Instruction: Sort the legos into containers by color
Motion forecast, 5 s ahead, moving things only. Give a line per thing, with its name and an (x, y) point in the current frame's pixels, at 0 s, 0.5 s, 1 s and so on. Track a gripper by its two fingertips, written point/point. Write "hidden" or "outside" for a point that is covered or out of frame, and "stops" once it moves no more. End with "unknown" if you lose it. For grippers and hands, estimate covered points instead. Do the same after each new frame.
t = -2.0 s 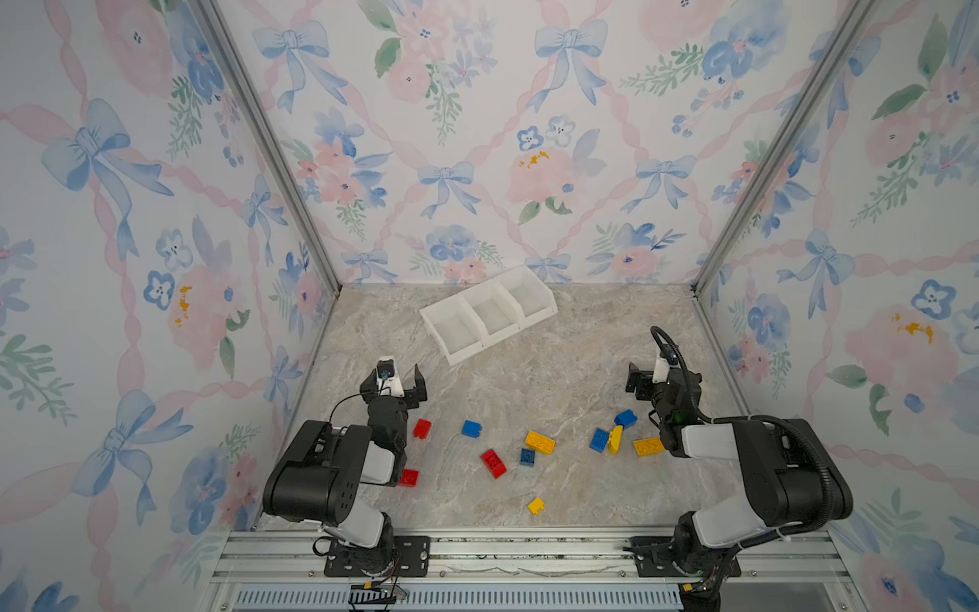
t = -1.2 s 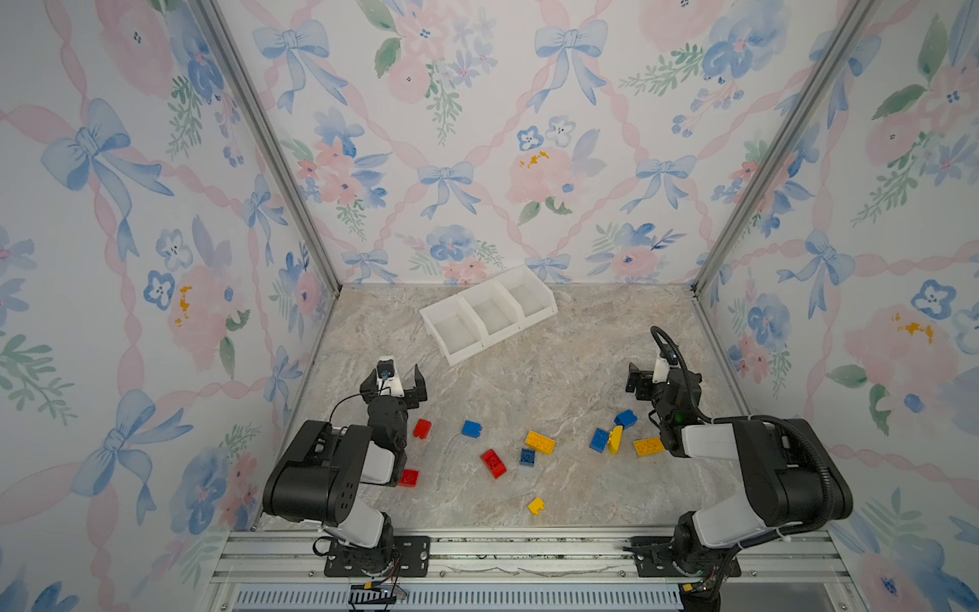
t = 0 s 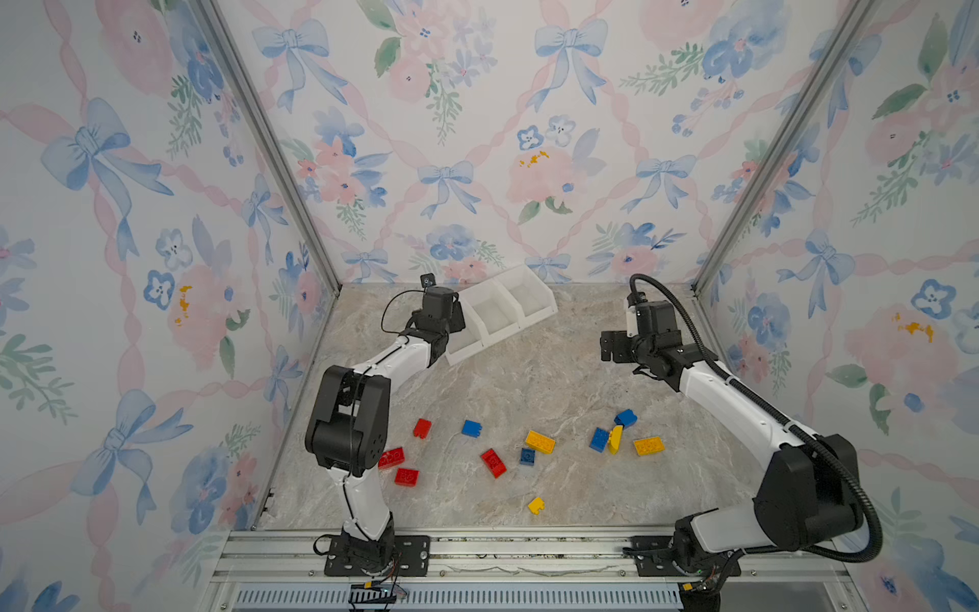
white three-compartment tray: (488, 314) (488, 314) (488, 314) (498, 324) (514, 342) (529, 364) (532, 372) stops
robot's left gripper: (432, 317)/(456, 309) (429, 320)/(448, 311) (430, 332)/(446, 324) (438, 333)/(441, 331) (446, 346)/(448, 346) (465, 364)/(467, 364) (456, 373)/(473, 371) (453, 354)/(481, 349) (446, 380)/(477, 372) stops
robot's right gripper: (601, 341)/(638, 340) (594, 345)/(631, 343) (594, 346)/(630, 345) (594, 347)/(630, 346) (598, 350)/(635, 348) (600, 370)/(638, 368) (609, 391)/(649, 393) (621, 427)/(660, 438) (612, 424)/(638, 435) (608, 427)/(625, 435) (610, 434)/(624, 441)

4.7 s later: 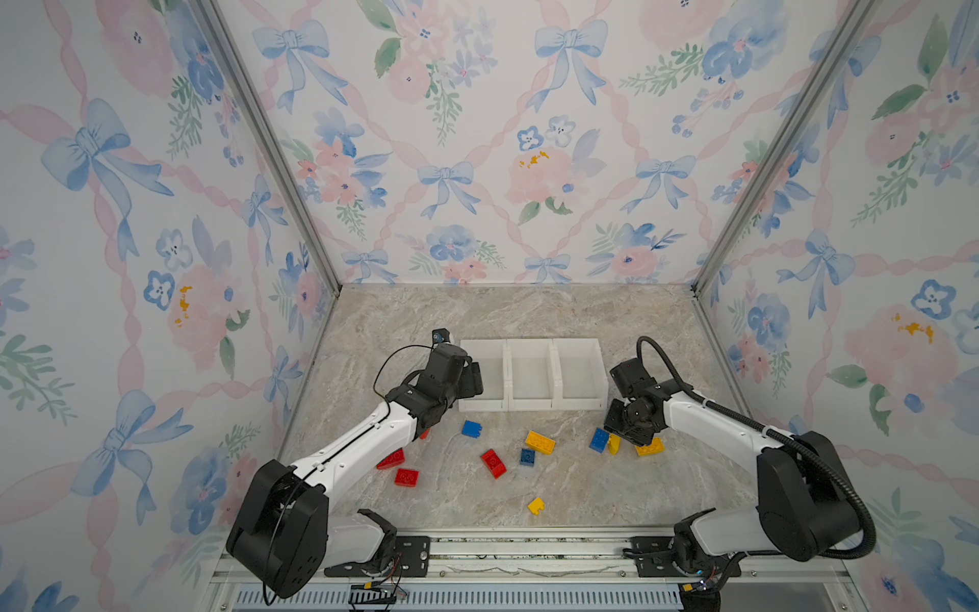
narrow yellow lego: (613, 441) (616, 443) (616, 430) (600, 401) (578, 387) (569, 387) stops
robot's left gripper: (448, 379)/(479, 371) (448, 380)/(479, 371) (446, 384)/(478, 375) (440, 399)/(473, 389) (435, 410)/(468, 399) (430, 415)/(462, 403) (421, 402)/(448, 398) (420, 410)/(444, 409) (420, 417)/(446, 416) (421, 424)/(445, 420) (426, 428)/(453, 423)
robot's right gripper: (607, 428)/(624, 436) (612, 437)/(622, 442) (615, 435)/(623, 438) (588, 381)/(597, 382) (575, 380)/(583, 380) (568, 373)/(589, 374) (570, 377)/(597, 377) (572, 388)/(603, 388) stops

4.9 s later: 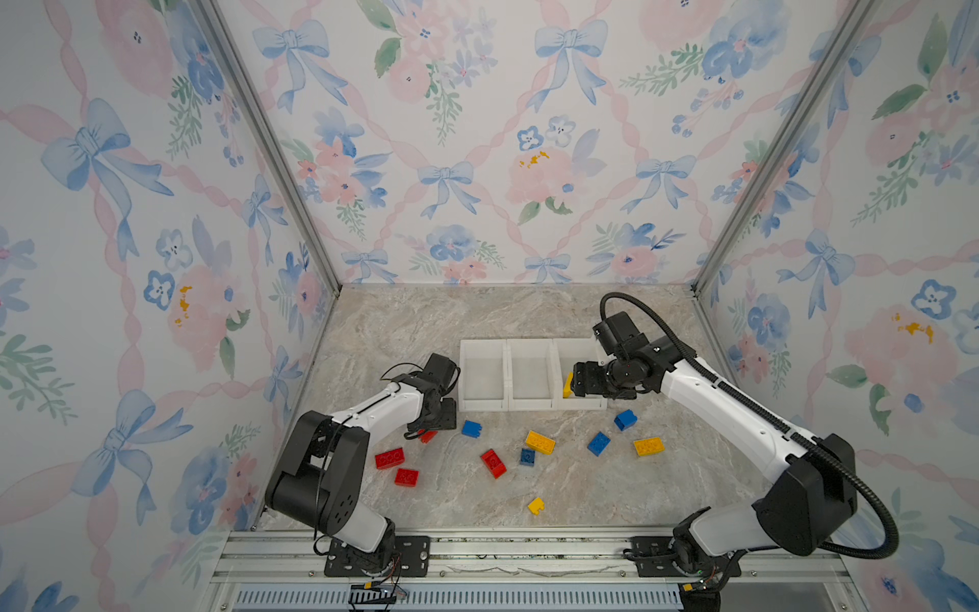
robot's left gripper: (427, 427)/(451, 423) (416, 433)/(444, 421) (415, 442)/(441, 424) (417, 446)/(440, 430) (420, 441)/(435, 430) (422, 440)/(435, 431) (431, 439)/(444, 431) (461, 394)/(476, 388) (482, 379)/(497, 376) stops
robot's right gripper: (571, 387)/(604, 390) (570, 389)/(603, 391) (569, 391)/(603, 393) (570, 392)/(604, 394) (569, 393)/(603, 395) (569, 393)/(603, 394) (570, 393)/(604, 395) (572, 399)/(607, 402) (576, 399)/(611, 402) (578, 403)/(614, 407) (582, 405)/(617, 410)

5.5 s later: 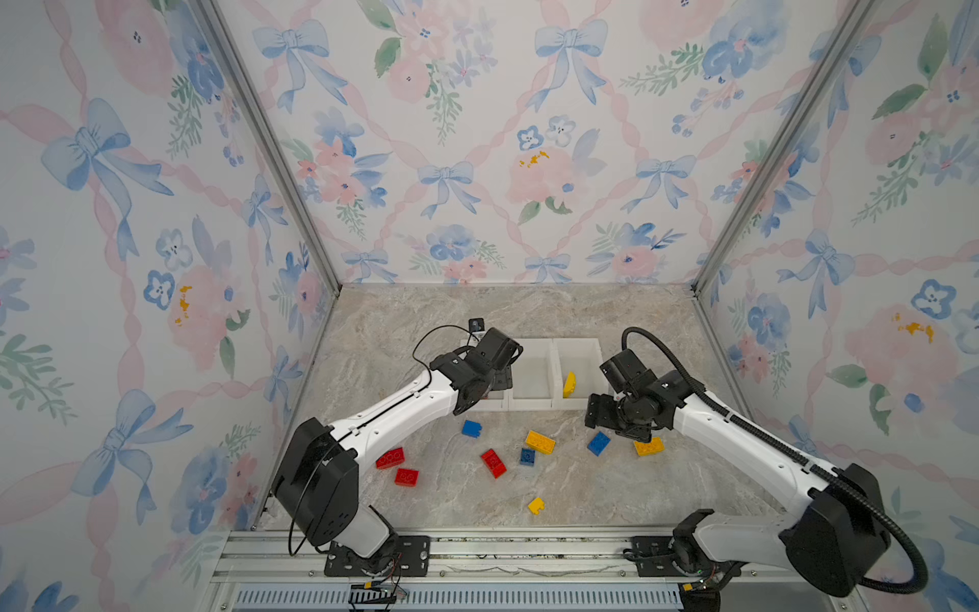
blue lego: (598, 444) (598, 444) (598, 444) (599, 446) (598, 445) (589, 436) hidden hidden hidden (528, 392) (528, 392)
robot's left gripper: (471, 377)/(502, 371) (457, 395)/(493, 385) (455, 398)/(492, 388) (455, 399)/(491, 388) (455, 399)/(491, 388) (452, 407)/(488, 396) (446, 412)/(481, 400) stops
robot's right gripper: (587, 420)/(623, 431) (589, 429)/(620, 446) (587, 432)/(613, 450) (591, 436)/(611, 450) (594, 439)/(605, 446) (573, 416)/(585, 421) (540, 389)/(552, 390) (526, 382)/(538, 383) (526, 384)/(540, 384) (524, 382)/(544, 383) (557, 384)/(582, 389)

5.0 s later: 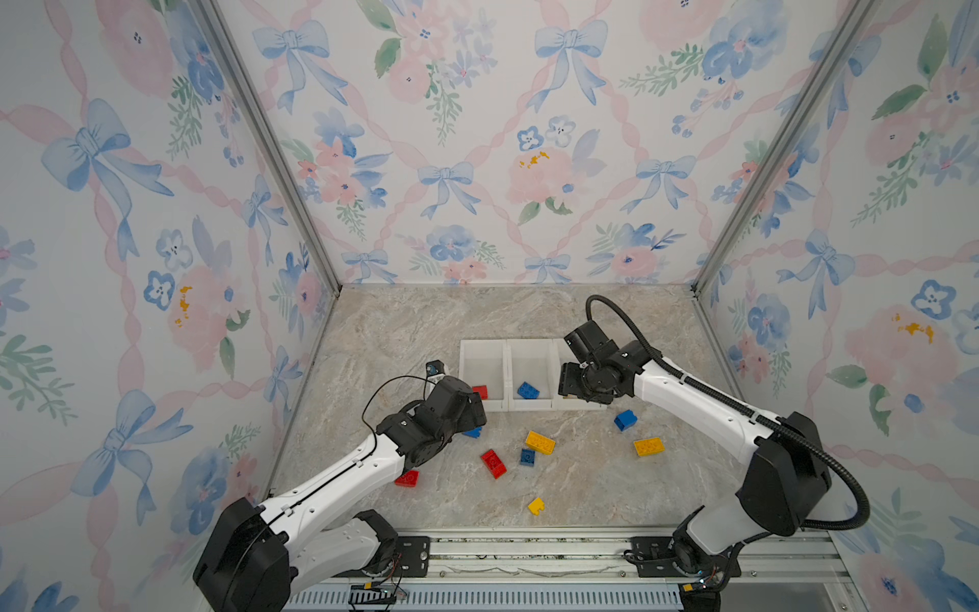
wide yellow lego: (649, 447) (649, 447) (649, 447) (649, 447) (639, 435) (611, 400) (584, 389) stops
robot's left gripper: (444, 416)/(480, 402) (447, 414)/(482, 402) (448, 413)/(484, 400) (448, 412)/(484, 400) (448, 412)/(484, 400) (448, 412)/(484, 399) (448, 410)/(483, 397) (447, 411)/(482, 399) (444, 414)/(479, 401) (420, 424)/(452, 403) (389, 443)/(411, 412)
robot's right gripper: (561, 386)/(588, 391) (622, 408)/(652, 427) (642, 432)/(667, 457) (640, 434)/(659, 454) (643, 442)/(653, 453) (606, 387)/(618, 393) (576, 380)/(588, 381) (571, 380)/(584, 380) (570, 380)/(592, 379) (568, 373)/(597, 373) (564, 383)/(601, 382)

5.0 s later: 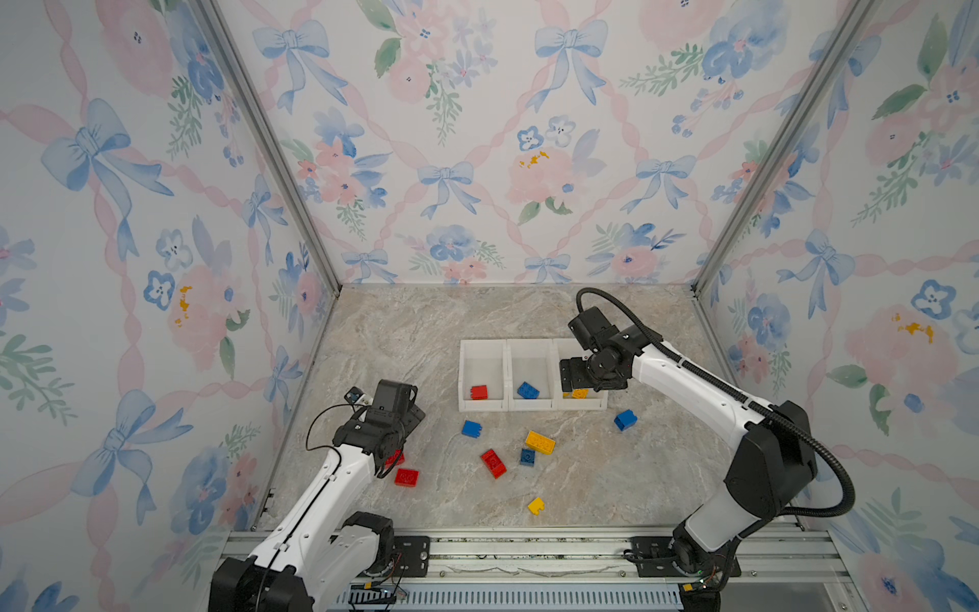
robot's left gripper: (389, 443)/(411, 412) (380, 460)/(399, 427) (382, 467)/(400, 436) (387, 468)/(403, 439) (395, 478)/(411, 447) (389, 473)/(407, 439) (400, 478)/(416, 443) (388, 470)/(402, 435) (389, 460)/(401, 433) (395, 456)/(404, 439) (405, 440)/(410, 431)

